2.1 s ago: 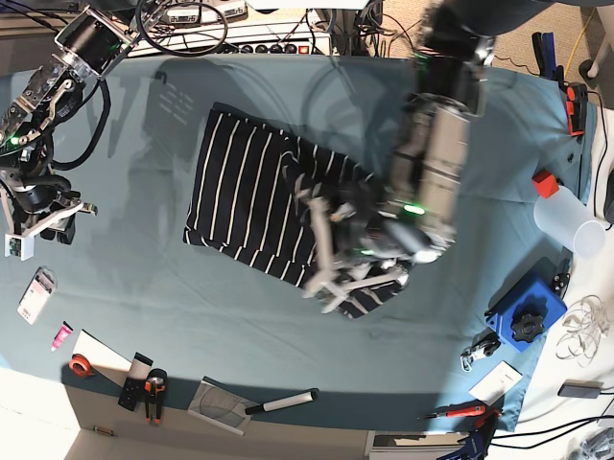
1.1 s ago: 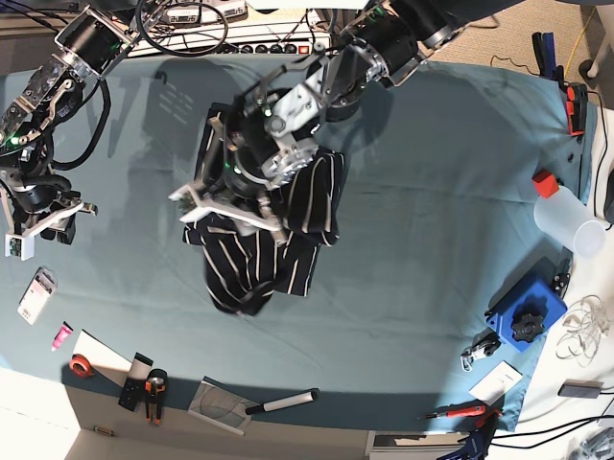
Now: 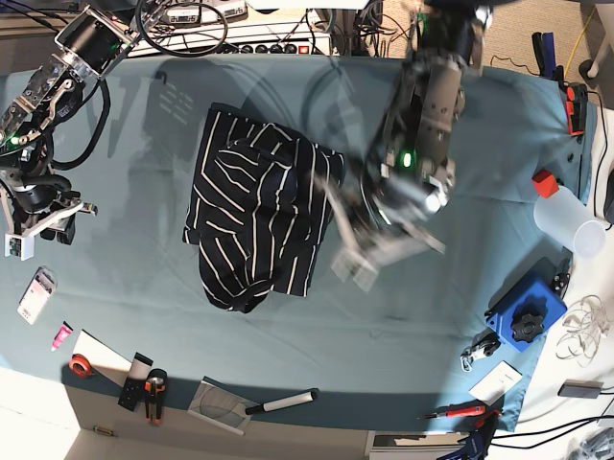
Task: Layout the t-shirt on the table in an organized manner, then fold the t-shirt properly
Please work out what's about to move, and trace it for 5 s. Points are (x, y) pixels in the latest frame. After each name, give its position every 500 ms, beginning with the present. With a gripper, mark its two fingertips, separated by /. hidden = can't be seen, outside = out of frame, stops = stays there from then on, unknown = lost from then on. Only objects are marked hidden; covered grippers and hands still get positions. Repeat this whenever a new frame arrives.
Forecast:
navy white-striped t-shirt: (259, 205) (258, 205) (259, 204) (260, 201) (260, 198) (259, 196) (255, 194) (253, 194) (253, 194) (259, 199) (263, 206)
robot's left gripper: (359, 252)/(358, 251) (329, 221)/(328, 220) (256, 208)/(255, 207) (220, 156)/(219, 155) (290, 177)/(289, 176) (305, 178)/(304, 177) stops
robot's right gripper: (76, 232)/(61, 229) (76, 232)/(61, 229) (75, 235)/(60, 232) (97, 245)/(82, 245) (227, 242)/(215, 250) (269, 187)/(260, 194) (224, 160)/(214, 165) (209, 175)/(200, 180) (175, 188)/(155, 189) (230, 164)/(218, 166) (267, 183)/(257, 185)

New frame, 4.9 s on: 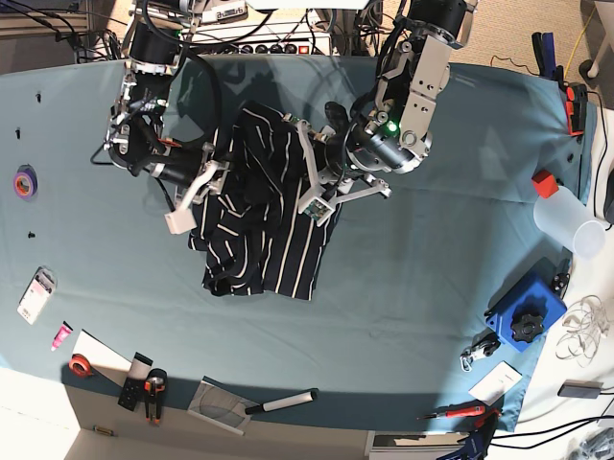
navy white-striped t-shirt: (267, 206) (235, 204) (182, 213) (197, 250) (227, 252) (225, 268) (221, 303) (220, 314) stops
robot's left gripper: (305, 179)/(303, 178) (295, 183)/(294, 182) (298, 194)/(297, 194) (302, 198)/(301, 198) (301, 201)/(300, 200) (301, 201)/(300, 200) (299, 200)/(297, 199) (295, 203)/(294, 202) (298, 230)/(297, 229) (347, 244)/(345, 244) (431, 214)/(430, 213)
robot's right gripper: (272, 186)/(258, 189) (229, 183)/(224, 185) (159, 186)/(155, 189) (158, 238)/(155, 245) (189, 257)/(188, 264) (190, 260)/(186, 278) (174, 344)/(164, 360) (173, 370)/(157, 380) (191, 302)/(190, 302) (202, 290)/(201, 290) (138, 286)/(137, 286)

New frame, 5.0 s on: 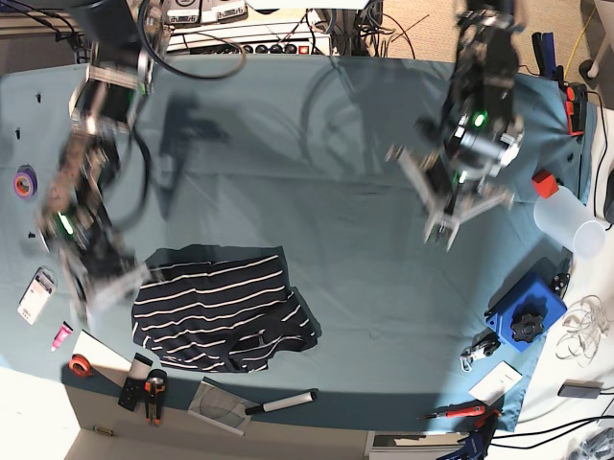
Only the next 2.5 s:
robot's left gripper: (428, 220)/(426, 220) (459, 154)/(458, 154) (489, 84)/(488, 83) outside outside outside
robot's right gripper: (139, 294)/(139, 294) (147, 174)/(147, 174) (168, 81)/(168, 81) outside outside outside

